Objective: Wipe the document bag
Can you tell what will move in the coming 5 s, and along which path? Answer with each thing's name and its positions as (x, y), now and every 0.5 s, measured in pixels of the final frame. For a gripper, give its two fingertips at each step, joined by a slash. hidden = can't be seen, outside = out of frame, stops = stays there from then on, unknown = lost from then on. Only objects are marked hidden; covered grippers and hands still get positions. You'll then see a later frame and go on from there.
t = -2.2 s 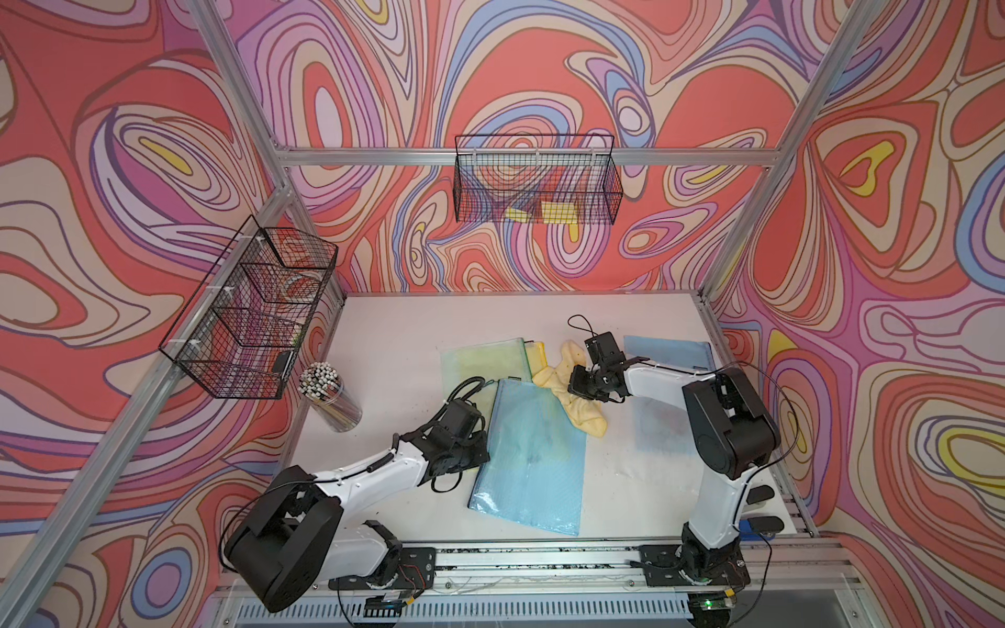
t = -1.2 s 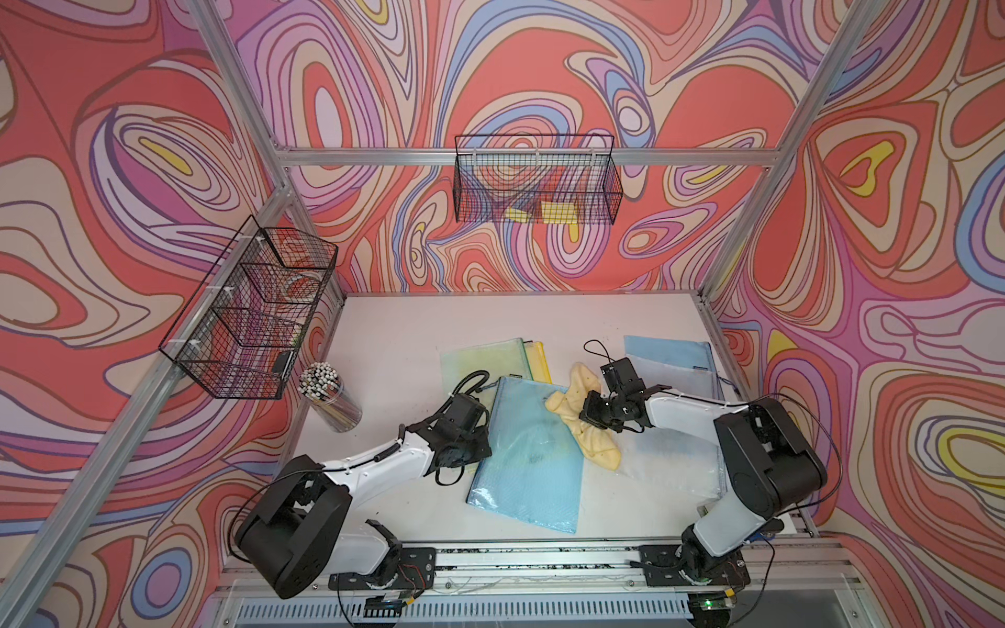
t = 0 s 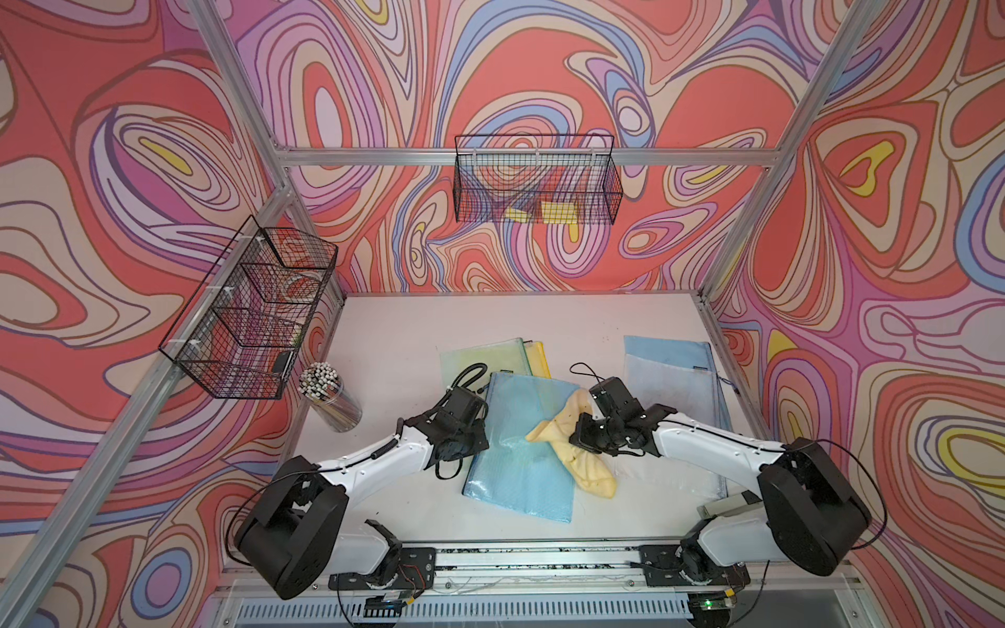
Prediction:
yellow cloth: (573, 444) (517, 457) (565, 457) (528, 451) (522, 457) (552, 462) (536, 471) (562, 476) (594, 477) (600, 476) (584, 452)
blue document bag: (525, 444) (517, 438) (515, 431) (513, 429) (509, 428) (505, 426) (500, 425) (495, 424) (422, 405) (440, 400) (470, 406)
robot's left gripper: (478, 441)/(478, 441) (474, 437)/(474, 437) (471, 431)/(471, 431) (470, 432)/(470, 432) (463, 434)/(463, 434) (460, 432)/(460, 432) (456, 433)/(456, 433) (450, 433)/(450, 433) (403, 398)/(403, 398) (478, 380)/(478, 380) (560, 419)/(569, 421)
robot's right gripper: (572, 440)/(572, 441) (492, 466)/(493, 466) (570, 459)/(571, 459) (502, 432)/(503, 432) (500, 461)/(501, 461) (556, 464)/(557, 464) (477, 472)/(478, 472) (548, 476)/(549, 476) (582, 470)/(583, 471) (589, 461)/(590, 461) (611, 436)/(612, 436)

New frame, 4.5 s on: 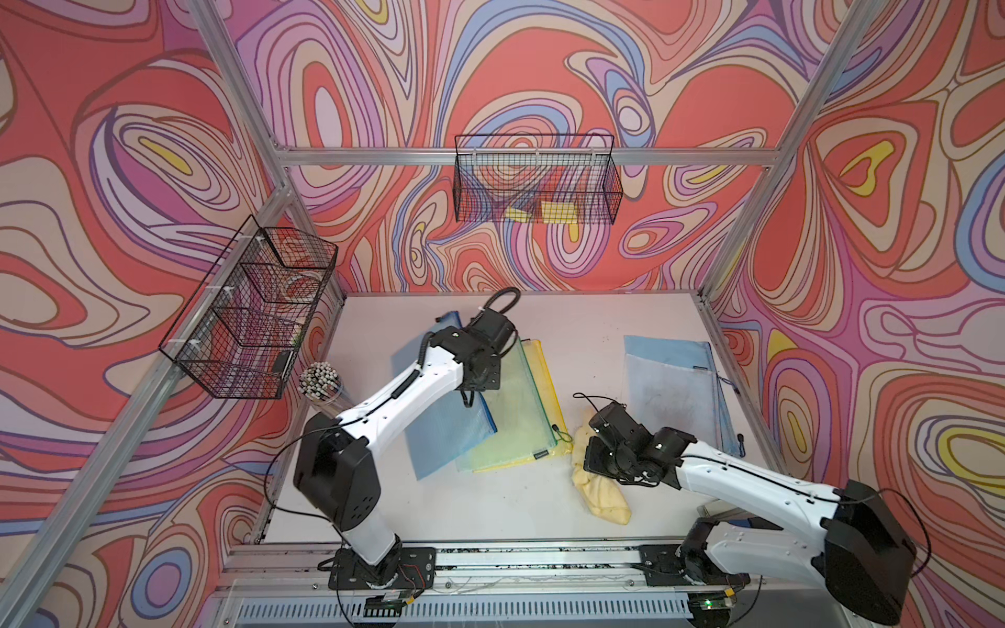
yellow cloth: (600, 476) (584, 452) (568, 429) (554, 421) (543, 422) (542, 422) (542, 422) (540, 420) (537, 416) stops
blue document bag: (440, 400) (470, 406) (501, 412) (511, 413) (506, 411) (504, 411) (503, 411) (500, 410) (498, 409) stops
robot's left gripper: (478, 380)/(478, 380) (560, 419)/(569, 421) (516, 392)/(554, 393) (451, 454)/(481, 445) (445, 468)/(472, 459) (447, 460)/(469, 451) (441, 457)/(460, 447) (449, 450)/(465, 441) (453, 441)/(459, 438) stops
robot's right gripper: (589, 461)/(590, 461) (611, 436)/(612, 436) (574, 409)/(575, 410) (551, 423)/(552, 423) (543, 421)/(544, 421) (541, 421)/(542, 421) (541, 421)/(542, 421) (541, 421)/(542, 421) (534, 418)/(535, 418) stops

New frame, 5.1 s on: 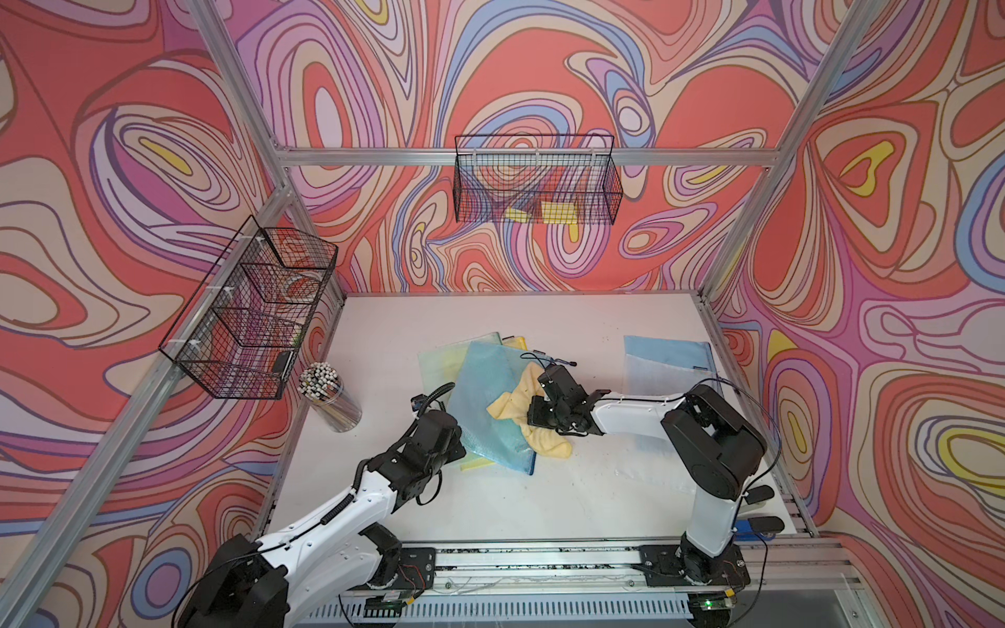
yellow cloth: (531, 414) (551, 430) (550, 423) (546, 417) (542, 411) (510, 425) (493, 427) (550, 366) (495, 405) (507, 382) (535, 367)
blue document bag: (493, 407) (513, 414) (516, 414) (520, 413) (523, 413) (527, 415) (529, 416) (528, 419) (526, 422) stops
robot's left gripper: (448, 437)/(457, 434) (465, 437)/(465, 437) (474, 438)/(474, 438) (474, 439)/(474, 439) (474, 441)/(474, 441) (472, 450)/(472, 450) stops
robot's right gripper: (530, 417)/(531, 417) (549, 423)/(550, 423) (508, 430)/(509, 430) (492, 440)/(493, 440) (544, 413)/(545, 413) (507, 418)/(508, 418) (481, 431)/(482, 432) (549, 367)/(549, 367) (485, 403)/(485, 403) (508, 383)/(508, 383) (538, 354)/(538, 354)

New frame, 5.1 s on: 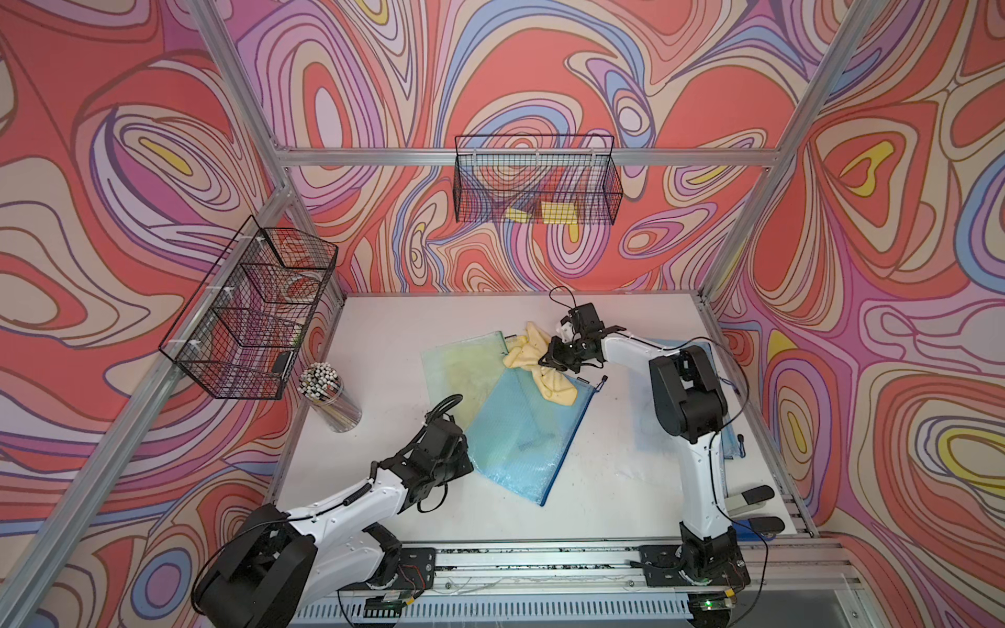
yellow cloth: (540, 364) (496, 447) (534, 407) (572, 392) (575, 398) (577, 404) (568, 415) (552, 428) (561, 424) (552, 414) (537, 407)
robot's right gripper: (539, 362)/(540, 363) (488, 446)/(489, 447) (527, 409)/(528, 410) (572, 393)/(572, 393) (511, 440)/(511, 440) (559, 413)/(559, 414) (552, 412)/(552, 413) (522, 447)/(523, 447) (574, 422)/(574, 422) (534, 402)/(534, 402) (520, 415)/(521, 415)

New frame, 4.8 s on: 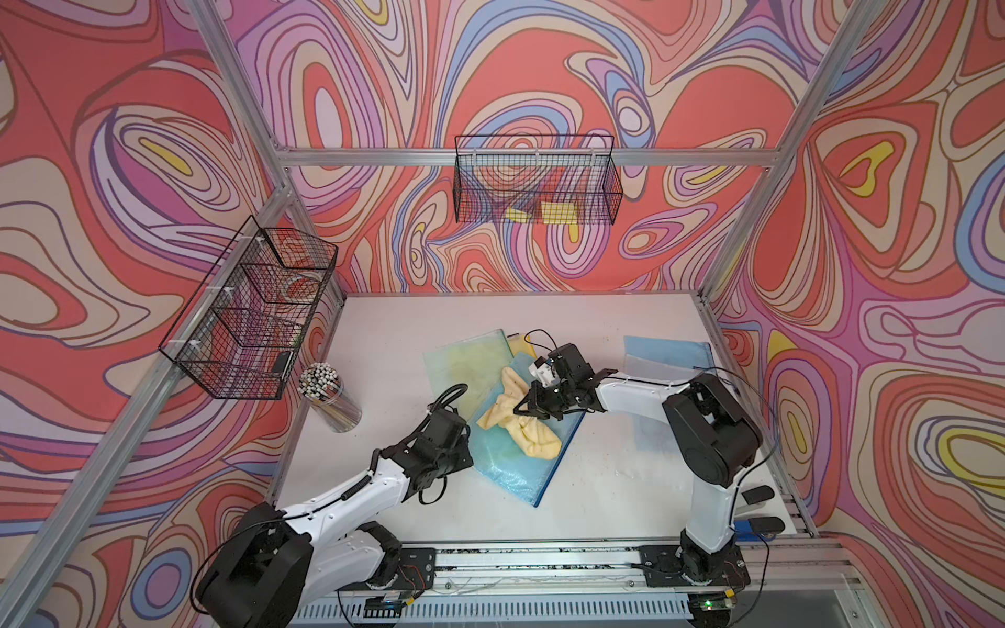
yellow cloth: (520, 418) (557, 396) (596, 375) (647, 360) (693, 374) (728, 396) (722, 398) (696, 394) (650, 393) (628, 401) (622, 409)
blue document bag: (525, 429) (524, 428) (523, 422) (523, 384) (614, 349) (675, 321) (657, 369) (649, 402) stops
robot's left gripper: (463, 452)/(463, 452) (464, 450)/(464, 450) (466, 421)/(466, 421) (514, 351)/(514, 351) (638, 303)/(638, 303) (694, 269)/(694, 269) (633, 368)/(633, 368) (631, 422)/(644, 423) (556, 398)/(594, 407) (489, 394)/(522, 395) (519, 389)/(543, 389)
robot's right gripper: (515, 411)/(516, 412) (552, 394)/(553, 395) (585, 353)/(586, 354) (646, 336)/(647, 337) (687, 351)/(688, 352) (732, 372)/(733, 372) (730, 378)/(731, 378) (692, 372)/(693, 373) (649, 369)/(650, 369) (623, 382)/(624, 382) (618, 388)/(619, 389)

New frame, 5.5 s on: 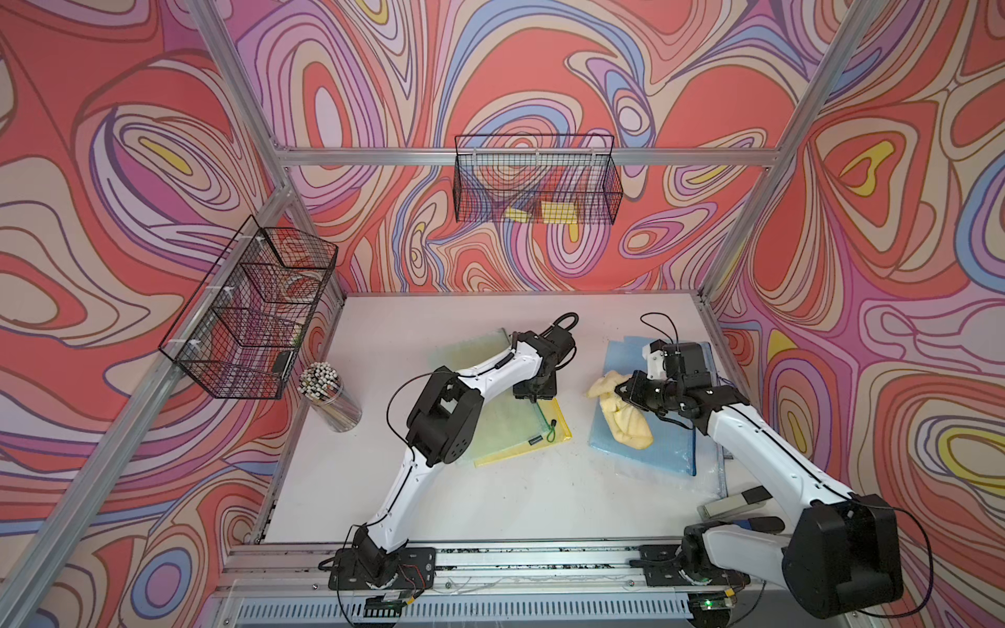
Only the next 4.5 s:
yellow cloth: (622, 410) (622, 413) (631, 416) (636, 405) (568, 415) (567, 409) (563, 409) (571, 409) (578, 413) (584, 419)
green document bag: (487, 396) (488, 394) (545, 392) (573, 400) (563, 424) stops
robot's left gripper: (526, 395)/(542, 395) (532, 400)/(532, 400) (577, 372)/(577, 372) (531, 407)/(531, 407) (518, 439)/(518, 439) (510, 445)/(510, 445) stops
robot's right gripper: (617, 390)/(618, 390) (617, 392)/(618, 393) (626, 395)/(627, 395) (631, 385)/(632, 385) (540, 411)/(541, 411) (550, 417)/(551, 417) (576, 400)/(577, 400) (557, 392)/(589, 399) (558, 401)/(593, 399) (563, 403)/(601, 396)

